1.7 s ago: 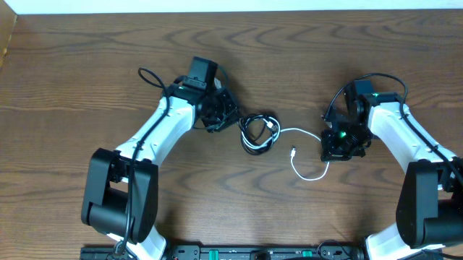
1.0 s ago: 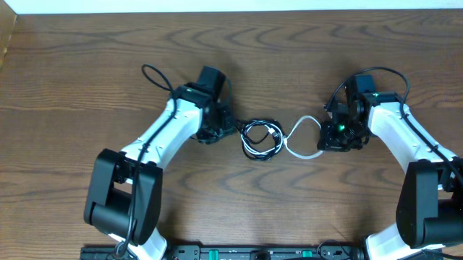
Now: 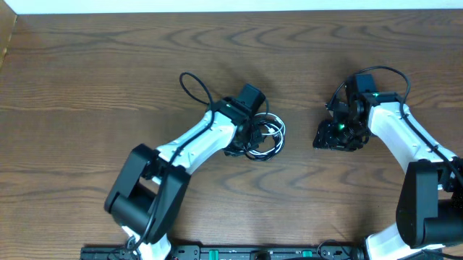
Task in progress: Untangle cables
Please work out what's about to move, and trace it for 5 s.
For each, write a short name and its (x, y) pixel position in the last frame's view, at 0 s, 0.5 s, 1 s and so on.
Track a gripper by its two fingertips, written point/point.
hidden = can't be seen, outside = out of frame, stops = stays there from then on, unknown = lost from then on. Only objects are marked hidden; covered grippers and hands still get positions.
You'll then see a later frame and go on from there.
black cable: (260, 138) (261, 137) (262, 135) (262, 134) (267, 127) (280, 119) (280, 121) (277, 124) (277, 125) (282, 126) (289, 130)
white cable: (264, 134) (264, 134) (264, 133) (263, 133) (267, 128) (279, 123) (283, 125) (281, 127) (282, 130) (283, 134) (282, 140)
robot's left gripper: (246, 149)/(251, 147) (243, 149)/(246, 148) (245, 143)/(247, 143) (254, 129)/(255, 129) (260, 125)/(261, 125) (251, 136)/(253, 136) (249, 128)/(251, 128) (249, 133)/(251, 132) (269, 134)/(271, 133) (266, 141)/(268, 140) (266, 141)/(267, 141)
robot's right gripper: (314, 144)/(328, 147) (314, 144)/(328, 147) (295, 135)/(303, 135) (269, 128)/(281, 127) (273, 130)/(282, 132) (301, 120)/(301, 120) (289, 114)/(303, 116) (286, 113)/(296, 114) (290, 123)/(290, 123) (304, 102)/(304, 102) (331, 114)/(331, 114)

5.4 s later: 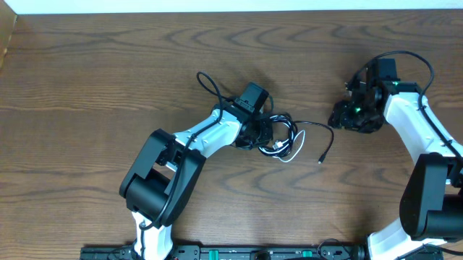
black cable: (287, 134) (283, 135) (282, 135) (279, 134) (274, 134) (273, 132) (282, 135) (291, 148) (295, 152) (295, 151) (295, 143)
white cable: (281, 140) (278, 140) (276, 141) (274, 140) (272, 139) (273, 139) (282, 143) (294, 154) (299, 158) (300, 157) (299, 149)
robot's left gripper: (265, 141)/(267, 141) (252, 128)/(254, 127) (241, 128)/(242, 127) (241, 128)/(242, 128) (241, 128)/(242, 128) (241, 128)/(242, 128) (255, 119)/(265, 117) (266, 126)/(280, 125) (259, 131)/(272, 128) (260, 137)/(274, 132) (258, 136)/(272, 131)
robot's right gripper: (329, 122)/(345, 125) (295, 100)/(307, 100) (285, 131)/(290, 131) (289, 144)/(292, 145) (283, 143)/(286, 143) (285, 146)/(285, 146) (287, 135)/(287, 135) (291, 128)/(291, 128) (292, 132)/(299, 129) (297, 153)/(305, 148) (295, 141)/(308, 131)

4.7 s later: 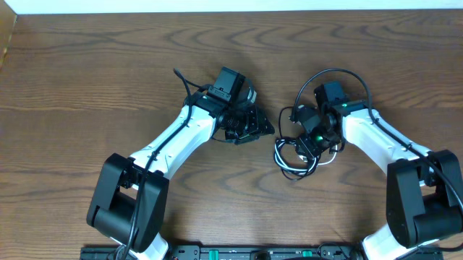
black cable: (295, 150) (295, 138) (294, 136) (289, 137) (281, 139) (278, 141) (281, 141) (268, 129) (253, 126) (253, 140) (253, 139)
white cable: (300, 157) (298, 145) (298, 142) (292, 144) (284, 145) (281, 147) (284, 147) (267, 132) (249, 129) (252, 142) (251, 145)
robot's left gripper: (259, 137)/(273, 131) (258, 136)/(272, 131) (254, 134)/(268, 128) (254, 134)/(268, 128) (247, 126)/(268, 122) (246, 134)/(265, 131) (265, 139)/(266, 139) (252, 137)/(253, 137) (229, 122)/(230, 122) (232, 133)/(234, 133) (234, 134)/(235, 134)
robot's right gripper: (297, 151)/(306, 145) (293, 135)/(307, 124) (294, 128)/(305, 116) (298, 130)/(298, 130) (293, 132)/(293, 132) (288, 134)/(288, 134) (282, 129)/(282, 129) (299, 111)/(299, 111) (280, 108)/(296, 88) (262, 124)/(273, 99) (258, 125)/(260, 119)

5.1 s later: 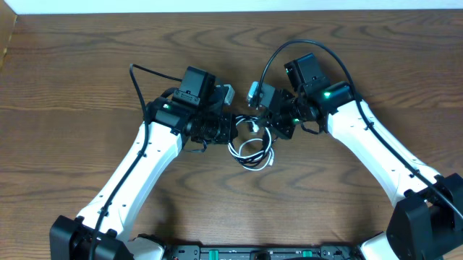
black cable: (252, 139) (267, 118) (252, 126) (263, 131) (277, 135) (271, 117) (262, 99) (265, 111) (265, 119) stops
white cable: (251, 145) (265, 131) (243, 140) (254, 145) (270, 149) (263, 129) (256, 109) (264, 119) (265, 130) stops
robot's left gripper: (234, 134)/(236, 134) (234, 127)/(235, 127) (232, 127)/(234, 127) (234, 124)/(236, 124) (257, 134)/(258, 134) (257, 117)/(258, 118) (242, 100)/(243, 100) (252, 108)/(253, 108) (254, 115)/(255, 114) stops
robot's right gripper: (259, 122)/(259, 121) (301, 86)/(301, 86) (365, 92)/(365, 92) (332, 100)/(349, 99) (292, 107)/(309, 99) (323, 106)/(346, 109) (351, 111)/(373, 118) (298, 93)/(317, 80) (273, 107)/(285, 90) (274, 100)/(280, 91) (274, 98)/(274, 98)

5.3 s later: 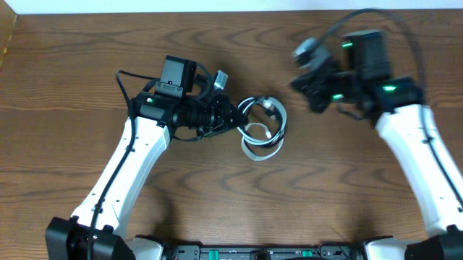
black cable: (262, 121) (256, 119) (267, 117) (269, 117) (263, 119) (258, 118) (262, 106) (266, 95) (283, 94) (305, 104) (328, 114)
white cable: (262, 129) (259, 124) (266, 125) (265, 127) (259, 130) (255, 129) (262, 116) (269, 103) (283, 101) (302, 111) (321, 121)
robot's left gripper: (245, 122)/(246, 122) (243, 116)/(244, 116) (255, 116)/(256, 117) (253, 116)/(253, 117) (255, 118)/(255, 119) (258, 116)/(259, 117) (264, 92)/(264, 93) (256, 78)/(256, 78) (250, 76)/(250, 75) (248, 99)/(249, 98) (287, 104)/(290, 104)
robot's right gripper: (299, 82)/(299, 82) (324, 85)/(331, 82) (297, 97)/(307, 88) (284, 104)/(293, 92) (277, 99)/(283, 91) (266, 101)/(274, 95) (270, 100)/(279, 99) (291, 99)/(299, 100) (341, 110)/(350, 113) (334, 116)/(347, 117) (341, 109)/(359, 114)

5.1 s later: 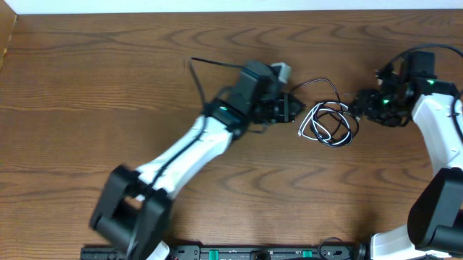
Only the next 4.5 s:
black cable: (333, 116) (333, 116) (333, 116) (330, 120) (322, 128) (313, 131) (302, 122) (282, 120) (274, 120) (276, 117)
white cable: (325, 123) (326, 123) (326, 123) (324, 126) (317, 131) (308, 131) (297, 121) (281, 116) (274, 114) (274, 109)
robot's left gripper: (297, 107)/(303, 107) (311, 126)/(328, 125) (309, 122)/(325, 121) (309, 119)/(310, 119) (308, 116)/(309, 116) (304, 105)/(305, 105) (292, 88)/(292, 88) (291, 80)/(291, 80) (286, 77)/(286, 77) (278, 71)/(278, 70)
robot's right gripper: (348, 108)/(367, 115) (353, 107)/(374, 116) (353, 108)/(373, 117) (349, 109)/(370, 117) (320, 111)/(339, 115) (310, 117)/(329, 119) (308, 125)/(326, 127) (300, 120)/(317, 122) (286, 119)/(298, 116) (282, 128)/(294, 114)

